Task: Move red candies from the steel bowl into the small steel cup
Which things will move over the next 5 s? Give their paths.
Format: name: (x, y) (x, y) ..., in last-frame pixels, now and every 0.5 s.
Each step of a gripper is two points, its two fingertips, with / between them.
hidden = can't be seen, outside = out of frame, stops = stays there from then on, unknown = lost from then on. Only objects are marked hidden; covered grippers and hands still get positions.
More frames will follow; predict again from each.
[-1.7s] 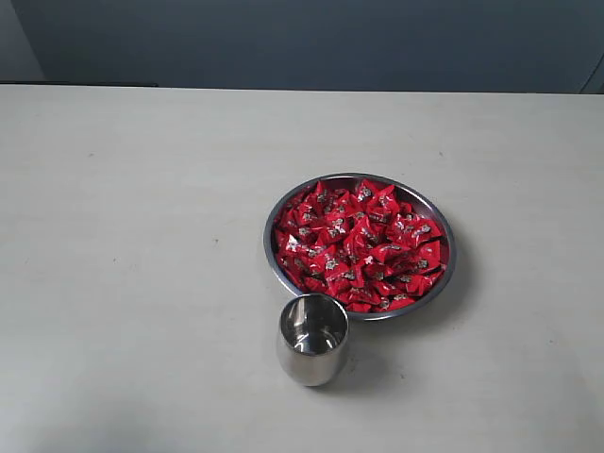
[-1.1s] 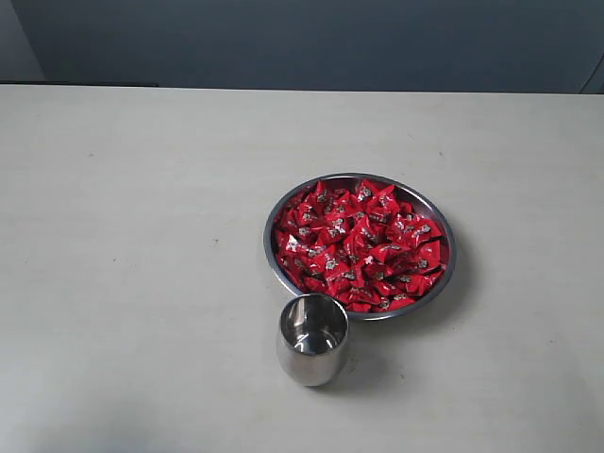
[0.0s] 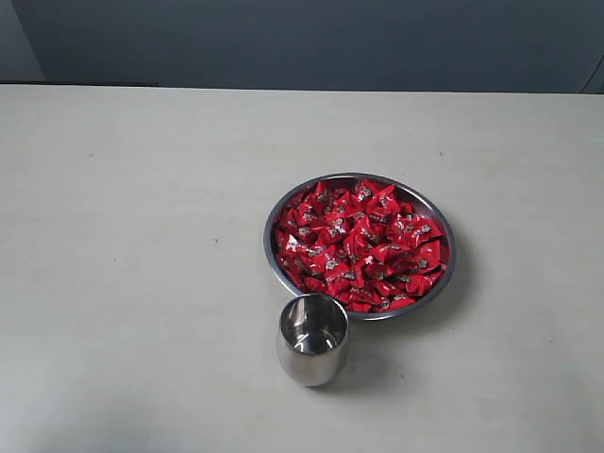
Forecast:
robot's right gripper: outside outside outside (505, 36)/(505, 36) (429, 114)/(429, 114) (403, 195)/(403, 195) (335, 192)/(356, 182) (352, 229)/(375, 213) (348, 215)/(371, 200) (353, 222)/(373, 209) (357, 246)/(376, 233)

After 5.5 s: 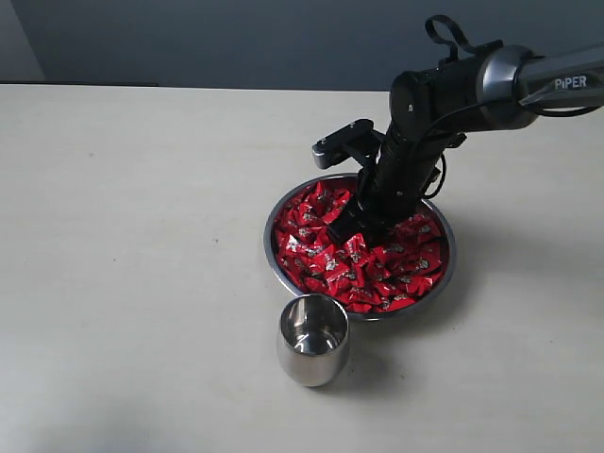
robot's right gripper: (361, 244)/(372, 236) (366, 212)/(378, 204) (367, 193)/(381, 185) (349, 238)/(364, 230) (290, 292)/(305, 279) (294, 311)/(309, 298) (289, 316)/(316, 292) (359, 195)/(386, 168) (394, 192)/(420, 169) (388, 188)/(415, 172) (376, 228)/(400, 211)

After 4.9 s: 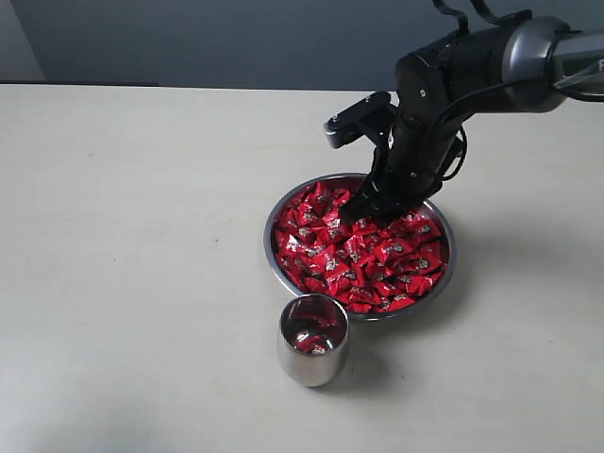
red wrapped candy: (400, 227) (399, 229) (398, 231) hidden hidden hidden hidden hidden hidden (312, 341) (312, 341)
robot's right gripper: (376, 225)/(401, 208) (376, 236)/(399, 219) (395, 226)/(400, 222) (399, 187)/(404, 184) (316, 199)/(322, 196) (304, 281)/(308, 277) (300, 288)/(304, 284) (311, 308)/(315, 305) (296, 316)/(320, 294) (312, 269)/(336, 245) (426, 152)/(457, 139)

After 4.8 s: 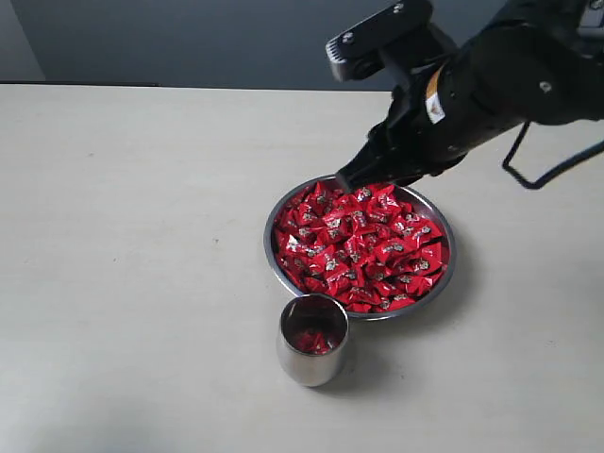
robot's right gripper: (379, 168)/(408, 150) (391, 204)/(418, 193) (372, 257)/(391, 240) (369, 261)/(383, 240) (366, 267)/(378, 245) (380, 277)/(388, 253) (370, 265)/(378, 241) (370, 279)/(377, 255) (370, 278)/(377, 254) (372, 283)/(377, 268) (375, 270)/(375, 269)

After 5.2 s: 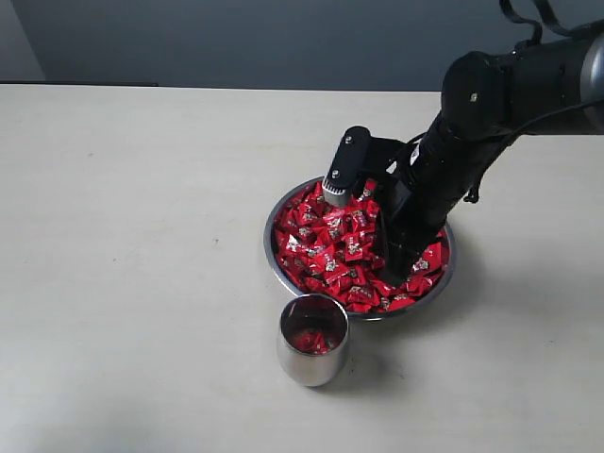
red wrapped candy: (377, 261) (371, 236) (341, 257) (311, 307) (315, 334) stops
robot's right gripper: (376, 254)/(377, 253) (369, 217)/(370, 216) (317, 247)/(318, 246) (317, 309)/(318, 308) (308, 328)/(322, 301) (335, 256)/(351, 232) (389, 166)/(416, 151) (416, 192)/(443, 183) (406, 216)/(435, 211) (351, 207)/(378, 206) (347, 231)/(372, 228)

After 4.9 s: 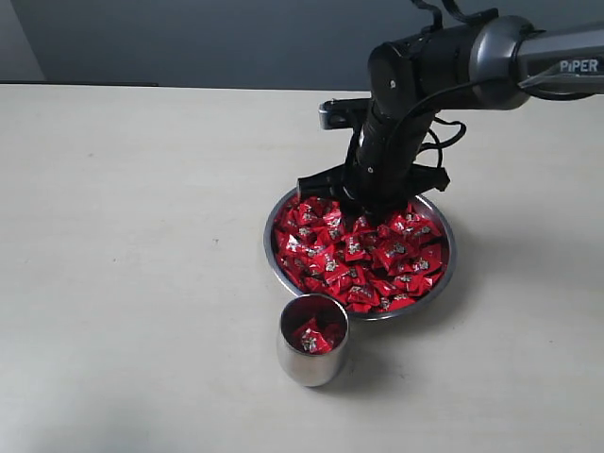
red wrapped candy: (355, 246) (356, 248) (358, 252) (359, 255) (361, 255) (369, 231) (369, 221) (330, 284) (322, 315) (324, 328) (325, 335)
robot's right gripper: (345, 226)/(370, 223) (340, 247)/(366, 244) (340, 251)/(364, 246) (343, 265)/(367, 260) (351, 259)/(366, 255) (360, 225)/(375, 220) (349, 244)/(366, 236) (291, 289)/(309, 280) (296, 304)/(315, 295) (292, 312)/(324, 294) (294, 276)/(325, 258)

